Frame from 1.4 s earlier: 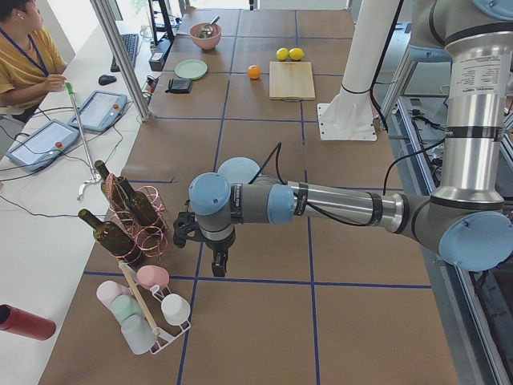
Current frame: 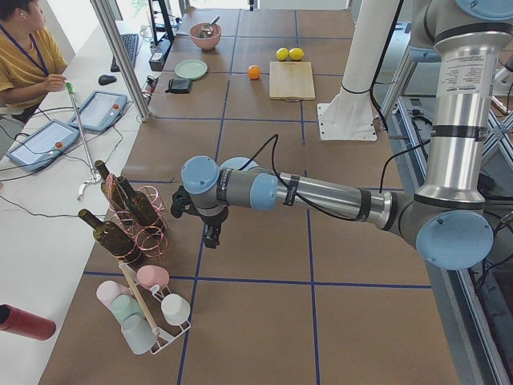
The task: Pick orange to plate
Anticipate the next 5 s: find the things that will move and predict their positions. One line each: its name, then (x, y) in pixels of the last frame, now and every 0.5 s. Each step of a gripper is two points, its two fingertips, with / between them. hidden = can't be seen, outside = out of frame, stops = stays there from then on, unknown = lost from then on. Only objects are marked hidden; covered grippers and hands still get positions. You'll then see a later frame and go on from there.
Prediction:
light blue plate: (239, 173) (239, 174) (239, 176) (239, 176) (239, 176) (240, 169) (242, 148) (245, 127) (251, 122) (258, 119) (260, 118)
robot's left gripper: (216, 246)/(224, 219) (230, 212)/(237, 190) (239, 203)/(242, 183) (241, 201)/(243, 184) (239, 201)/(241, 186) (241, 197)/(242, 188) (242, 185)/(242, 184) (245, 140)/(245, 139) (258, 126)/(258, 126) (260, 130)/(260, 129) (258, 126)/(258, 119)
robot's right gripper: (254, 10)/(252, 4) (254, 11)/(252, 5) (253, 12)/(251, 6) (253, 12)/(251, 6) (254, 12)/(251, 7) (254, 13)/(252, 7) (254, 13)/(252, 7) (254, 13)/(252, 7) (254, 13)/(252, 7) (254, 14)/(252, 8) (253, 23)/(251, 17)

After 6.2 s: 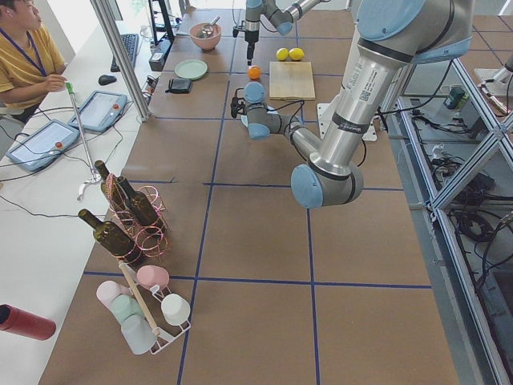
robot's right gripper: (252, 66)/(253, 59) (254, 71)/(256, 63) (255, 75)/(256, 67) (255, 77)/(256, 70) (254, 78)/(255, 72) (247, 91)/(250, 86) (249, 110)/(253, 105) (255, 118)/(258, 112) stops

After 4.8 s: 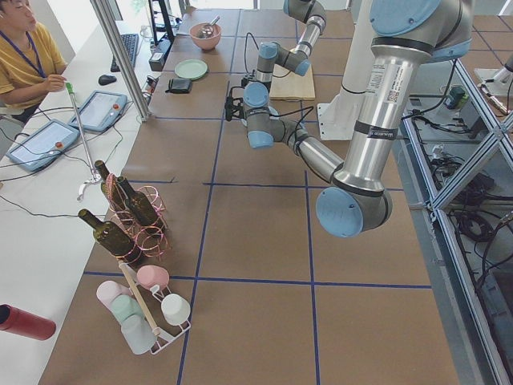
robot's left gripper: (250, 132)/(252, 112) (250, 132)/(252, 112) (250, 132)/(252, 112) (246, 140)/(249, 120) (220, 176)/(228, 157) (186, 212)/(201, 192) (190, 231)/(204, 207) (199, 239)/(211, 214) (207, 243)/(218, 218) (221, 251)/(230, 225) (214, 241)/(224, 216)
robot's right gripper: (258, 118)/(261, 112) (258, 118)/(262, 111) (263, 103)/(267, 98) (264, 74)/(267, 69) (256, 47)/(256, 41) (251, 22)/(249, 16) (256, 8)/(253, 2) stops

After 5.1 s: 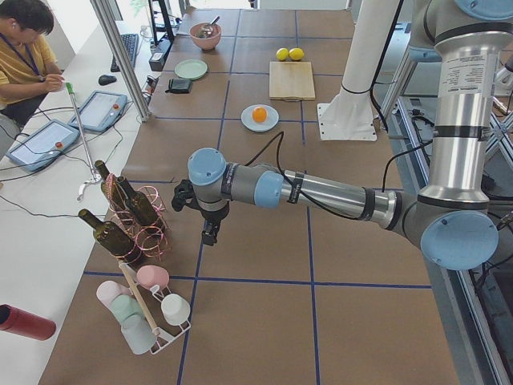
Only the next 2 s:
robot's left gripper: (214, 241)/(224, 215) (226, 254)/(234, 228) (227, 256)/(234, 230) (223, 253)/(231, 226) (218, 248)/(227, 222)

